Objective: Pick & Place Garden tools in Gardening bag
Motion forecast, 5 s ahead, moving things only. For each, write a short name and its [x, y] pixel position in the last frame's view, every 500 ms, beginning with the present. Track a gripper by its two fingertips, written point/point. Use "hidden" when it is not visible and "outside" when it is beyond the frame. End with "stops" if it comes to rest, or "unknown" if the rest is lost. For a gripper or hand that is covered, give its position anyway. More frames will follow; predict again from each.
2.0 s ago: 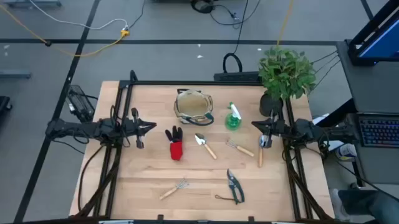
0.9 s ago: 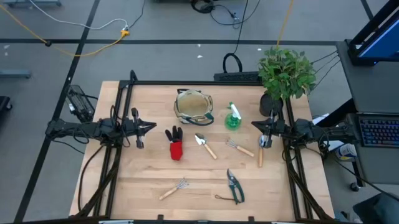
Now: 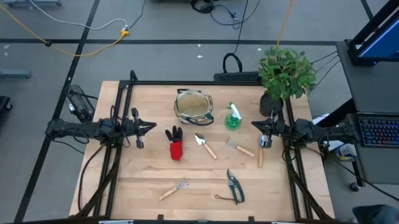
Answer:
robot's left gripper: [156, 124]/[157, 125] [156, 124]/[157, 125] [156, 124]/[157, 125] [156, 124]/[157, 125] [156, 124]/[157, 125] [156, 124]/[157, 125] [156, 124]/[157, 125] [156, 124]/[157, 125] [156, 124]/[157, 125] [153, 117]/[153, 119] [151, 111]/[153, 118]
robot's right gripper: [251, 124]/[251, 124] [251, 124]/[251, 124] [251, 124]/[251, 124] [251, 124]/[251, 124] [251, 124]/[251, 124] [251, 124]/[251, 124] [251, 124]/[251, 124] [252, 123]/[252, 123] [253, 120]/[253, 120] [249, 122]/[250, 118] [241, 118]/[244, 113]

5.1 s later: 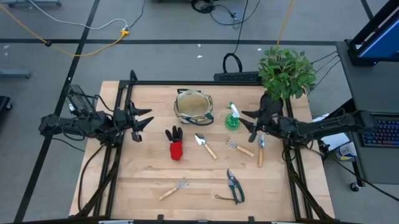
canvas gardening bag: [193, 107] [193, 107] [193, 107] [193, 107] [193, 107] [193, 107] [193, 107] [197, 106] [201, 105] [205, 104] [210, 104]
green spray bottle: [233, 118] [233, 118] [233, 118] [230, 119] [225, 120] [218, 119] [206, 108] [205, 104] [208, 103] [210, 101] [214, 101]
robot's right gripper: [238, 117]/[241, 111] [234, 110]/[238, 105] [231, 113]/[235, 109] [234, 111]/[235, 110] [231, 111]/[232, 110] [231, 116]/[231, 114] [213, 105]/[214, 103] [205, 94]/[206, 92] [202, 100]/[203, 98] [208, 95]/[210, 94] [214, 93]/[215, 92]

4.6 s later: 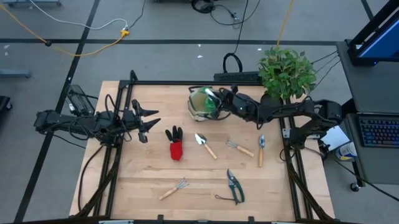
canvas gardening bag: [206, 104] [211, 104] [216, 103] stops
green spray bottle: [211, 101] [215, 101] [220, 101] stops
red and black glove: [175, 143] [175, 143] [175, 143] [175, 143] [175, 143] [175, 143] [175, 143] [176, 143] [179, 142] [186, 141] [197, 121]
robot's left gripper: [159, 111]/[161, 118] [159, 111]/[161, 118] [159, 112]/[161, 118] [159, 112]/[161, 118] [159, 112]/[161, 118] [161, 114]/[162, 121] [171, 124]/[173, 130] [171, 144]/[174, 148] [173, 140]/[176, 143] [182, 142]/[182, 142] [194, 118]/[194, 118]
robot's right gripper: [209, 95]/[210, 93] [215, 93]/[217, 91] [217, 96]/[219, 94] [219, 94]/[223, 91] [223, 91]/[228, 88] [210, 102]/[215, 97] [213, 119]/[215, 112] [213, 119]/[216, 112] [213, 119]/[216, 112] [214, 120]/[217, 114] [216, 121]/[218, 115]

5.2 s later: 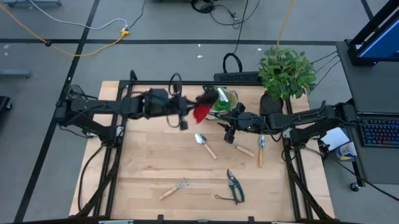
red and black glove: [205, 105] [216, 95] [214, 99] [213, 101] [213, 101] [212, 103] stops
robot's left gripper: [201, 103]/[201, 103] [214, 92]/[214, 92] [209, 99]/[209, 99] [209, 99]/[209, 100] [211, 101]/[211, 101] [211, 101]/[211, 102] [207, 106]/[207, 107] [209, 104]/[209, 106] [210, 102]/[210, 109] [212, 109]/[211, 117] [207, 103]/[207, 110]
robot's right gripper: [218, 123]/[220, 117] [219, 123]/[221, 118] [221, 122]/[224, 117] [220, 108]/[224, 103] [223, 104]/[227, 99] [223, 102]/[226, 98] [225, 98]/[226, 97] [224, 99]/[225, 98] stops

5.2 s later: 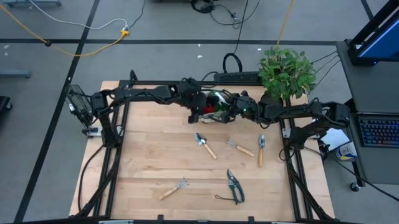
canvas gardening bag: [216, 106] [209, 115] [208, 117] stops
green spray bottle: [220, 105] [215, 112] stops
red and black glove: [210, 105] [203, 114] [202, 116] stops
robot's left gripper: [207, 107]/[206, 113] [198, 114]/[196, 121] [204, 107]/[203, 115] [203, 115]/[203, 115] [200, 123]/[200, 123] [201, 117]/[200, 120] [202, 110]/[201, 118] [199, 110]/[198, 115] [182, 108]/[182, 112] [175, 109]/[174, 113] [175, 120]/[175, 124]
robot's right gripper: [222, 102]/[223, 101] [217, 111]/[218, 110] [217, 112]/[218, 111] [217, 112]/[218, 111] [217, 112]/[218, 111] [216, 113]/[218, 111] [215, 114]/[219, 109] [215, 114]/[219, 108] [218, 111]/[222, 103] [217, 136]/[220, 127] [212, 160]/[213, 152]

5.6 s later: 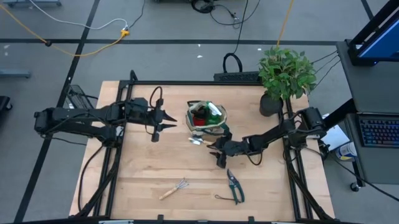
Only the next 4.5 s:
canvas gardening bag: [206, 118] [206, 118] [206, 118] [206, 118] [206, 118] [206, 118] [206, 119] [206, 121] [204, 125] [203, 128]
green spray bottle: [213, 113] [213, 113] [213, 113] [213, 113] [213, 113] [213, 113] [213, 114] [212, 115] [210, 118] [208, 121]
red and black glove: [199, 116] [199, 116] [199, 116] [199, 116] [199, 116] [199, 116] [199, 117] [199, 120] [198, 125] [198, 128]
wide trowel with wooden handle: [204, 142] [204, 142] [204, 142] [203, 143] [202, 138] [207, 125] [212, 120] [211, 125] [209, 130] [208, 131]
robot's right gripper: [210, 153]/[212, 145] [213, 147]/[215, 140] [214, 148]/[215, 142] [214, 148]/[214, 146] [215, 142]/[216, 140] [222, 124]/[222, 121] [224, 115]/[223, 114] [218, 115]/[216, 114] [217, 125]/[216, 124] [216, 120]/[213, 117]

